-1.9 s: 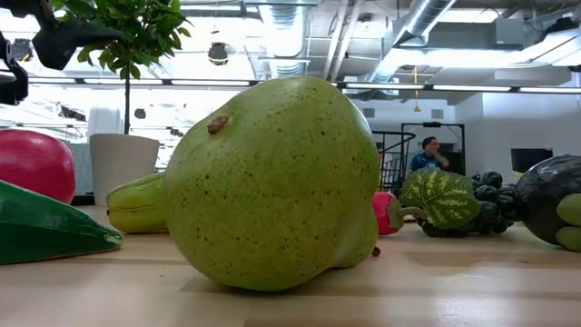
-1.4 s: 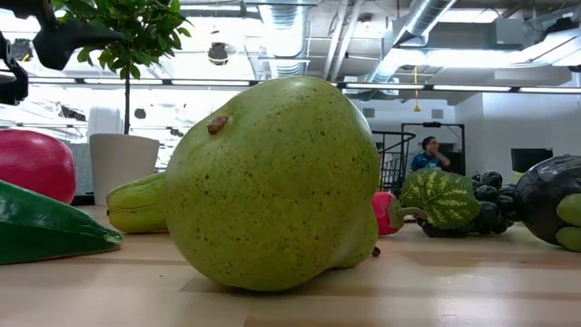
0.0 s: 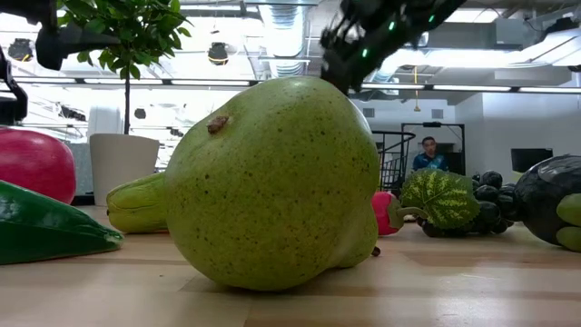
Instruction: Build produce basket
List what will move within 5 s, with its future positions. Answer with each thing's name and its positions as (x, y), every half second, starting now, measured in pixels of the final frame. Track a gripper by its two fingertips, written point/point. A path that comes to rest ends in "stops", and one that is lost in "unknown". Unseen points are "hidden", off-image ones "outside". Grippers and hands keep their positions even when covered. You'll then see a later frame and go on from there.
robot's left gripper: (122, 43)/(126, 5) (121, 44)/(125, 8) (121, 44)/(125, 9) (121, 44)/(125, 9) (121, 44)/(125, 9) (121, 44)/(125, 8) (121, 44)/(125, 8) (122, 42)/(125, 6) (123, 40)/(123, 2) (124, 39)/outside (123, 38)/outside
robot's right gripper: (304, 104)/(311, 106) (305, 155)/(311, 154) (310, 160)/(316, 158) (311, 161)/(318, 157) (313, 162)/(320, 157) (315, 163)/(321, 158) (315, 160)/(324, 152) (284, 99)/(293, 101) (199, 44)/(221, 62) (134, 81)/(166, 99) outside/(102, 21)

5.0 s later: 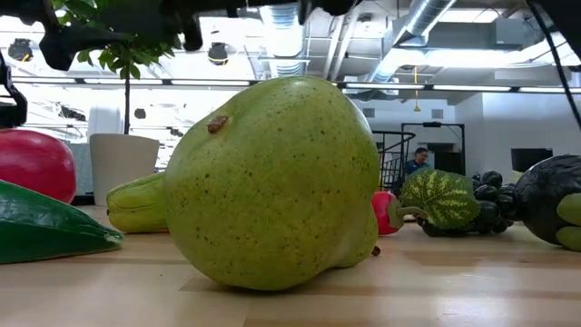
red apple: (24, 172) (24, 172) (24, 172) (34, 174) (53, 111) (77, 4) hidden hidden hidden hidden hidden
robot's left gripper: (123, 38)/outside (123, 38)/outside (122, 38)/outside (122, 39)/outside (122, 39)/outside (121, 39)/outside (121, 39)/outside (121, 40)/outside (121, 41)/outside (120, 48)/(110, 6) (119, 51)/(108, 10)
robot's right gripper: outside/(102, 21) outside/(20, 55) outside/(33, 140) outside/(38, 186) outside/(38, 181) outside outside outside outside (253, 93)/(280, 93) (256, 123)/(283, 123)

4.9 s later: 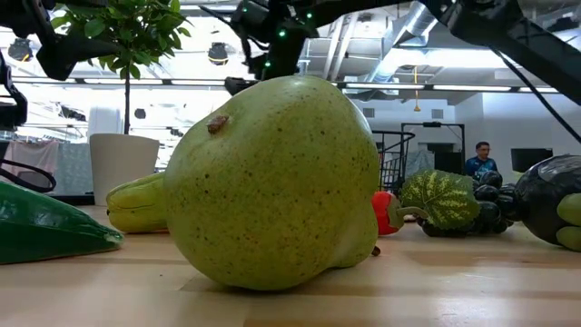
red apple: hidden (326, 94) (346, 92) (343, 100) hidden hidden hidden hidden hidden hidden hidden
robot's left gripper: (119, 51)/(108, 9) (118, 54)/(108, 14) (118, 56)/(108, 17) (118, 59)/(110, 22) (119, 59)/(112, 22) (119, 61)/(113, 24) (119, 62)/(112, 22) (112, 64)/(96, 21) (97, 107)/(80, 64) (95, 121)/(79, 76) (98, 118)/(84, 74)
robot's right gripper: (250, 125)/(277, 125) (322, 97)/(344, 88) (315, 107)/(337, 98) (317, 97)/(344, 104) (286, 137)/(311, 145) (293, 149)/(321, 152) (288, 134)/(317, 141) (275, 65)/(302, 93) outside/(297, 67) outside/(246, 85) outside/(240, 55)

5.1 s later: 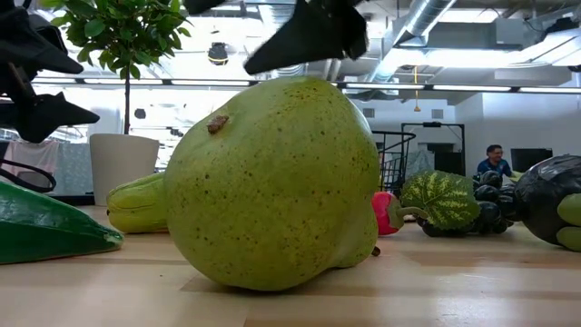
speckled green pear: (272, 184) (272, 184) (272, 184) (274, 185) (298, 186) (300, 173) (273, 33) (281, 95) (284, 122) (288, 147) (287, 162)
robot's left gripper: (98, 118)/(84, 74) (101, 117)/(88, 73) (101, 118)/(88, 74) (101, 118)/(88, 74) (102, 117)/(89, 73) (103, 116)/(92, 73) (108, 114)/(100, 72) (112, 111)/(106, 71) (115, 108)/(110, 73) stops
robot's right gripper: (193, 7)/(251, 68) outside/(281, 35) outside/(278, 52) outside/(238, 98) (187, 167)/(273, 189) (210, 166)/(275, 188) (230, 12)/(265, 38) (251, 98)/(275, 106) (258, 128)/(282, 139) (262, 135)/(288, 146) (266, 142)/(292, 150)

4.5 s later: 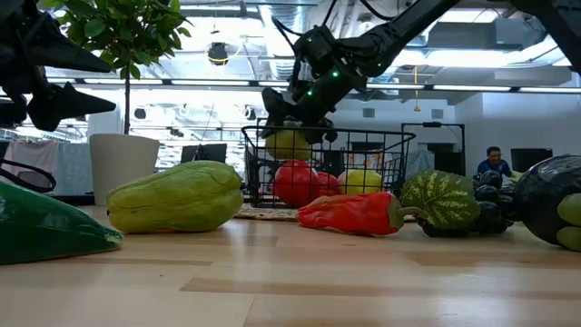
red apple: (296, 183) (305, 184) (314, 185) (320, 185) stops
speckled green pear: (288, 146) (287, 161) (286, 176) (285, 184) stops
light green chayote: (177, 198) (177, 198) (177, 198) (177, 198) (177, 198) (179, 198) (205, 142) (252, 77) (286, 125) (292, 136) (289, 134)
robot's right gripper: (262, 135)/(288, 146) (266, 142)/(292, 151) (273, 81)/(297, 98) (198, 77)/(230, 99) (177, 107)/(201, 130) (163, 186)/(192, 195) (178, 147)/(200, 165) (275, 44)/(296, 54) (279, 119)/(307, 126) (277, 131)/(305, 138) (277, 131)/(305, 137)

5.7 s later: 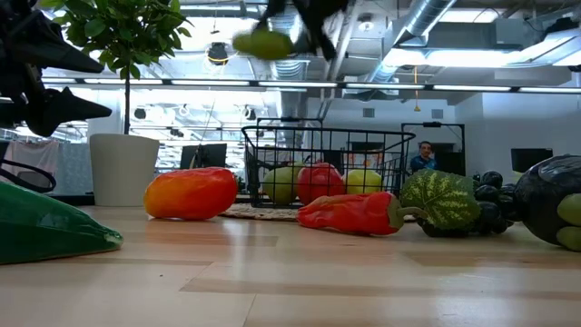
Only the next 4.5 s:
light green chayote: (263, 44) hidden hidden hidden (294, 5) (293, 5) (295, 9) (296, 60) (291, 120) (288, 140)
robot's right gripper: (252, 30)/(273, 55) outside outside outside outside (296, 12)/outside (290, 9)/outside (278, 50)/(306, 61) (273, 127)/(303, 134) (274, 136)/(303, 141)

